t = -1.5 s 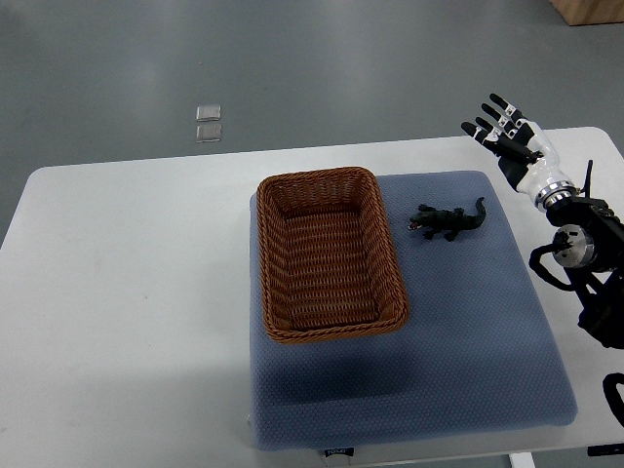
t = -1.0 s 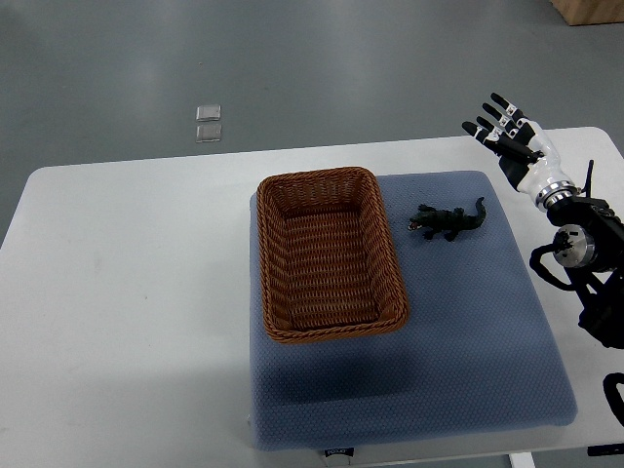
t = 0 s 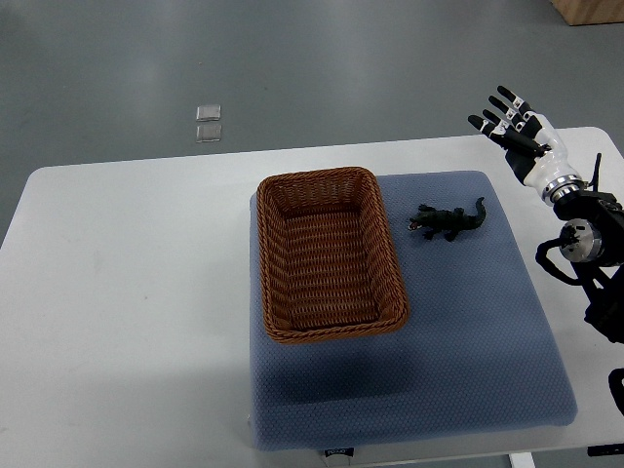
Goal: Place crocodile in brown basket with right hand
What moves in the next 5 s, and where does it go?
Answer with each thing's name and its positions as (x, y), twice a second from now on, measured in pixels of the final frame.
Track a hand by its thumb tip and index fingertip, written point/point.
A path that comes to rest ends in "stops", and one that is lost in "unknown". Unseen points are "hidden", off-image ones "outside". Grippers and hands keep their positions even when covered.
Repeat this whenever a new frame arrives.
right five-fingered robot hand: (472, 121)/(500, 88) (470, 126)/(498, 93) (465, 123)/(492, 88) (457, 172)/(460, 128) (450, 221)/(427, 168) (453, 241)/(419, 188) (460, 239)/(423, 193) (461, 239)/(426, 200) (465, 240)/(430, 204) (462, 237)/(429, 205) (461, 229)/(431, 198)

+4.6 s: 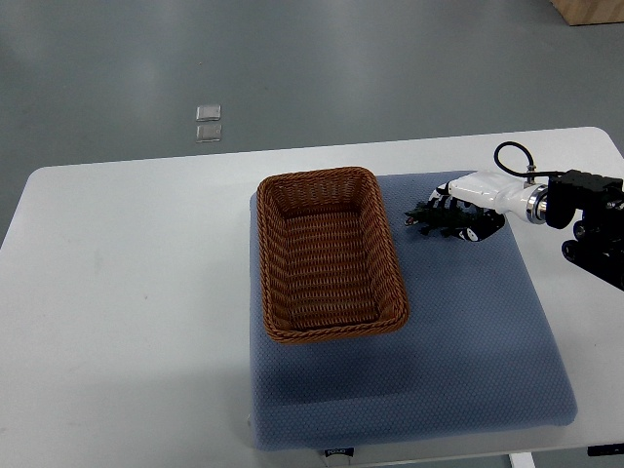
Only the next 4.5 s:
dark toy crocodile: (444, 217) (444, 208) (397, 205) (338, 203) (334, 216) (337, 228) (335, 236) stops
right five-fingered robot hand: (461, 236)/(429, 205) (461, 228)/(431, 196) (418, 223)/(383, 191) (364, 220)/(323, 187) (359, 232)/(318, 201) (371, 213)/(342, 172) (385, 171)/(377, 111) (415, 133)/(430, 72) (446, 127)/(472, 84) (460, 129)/(493, 99)

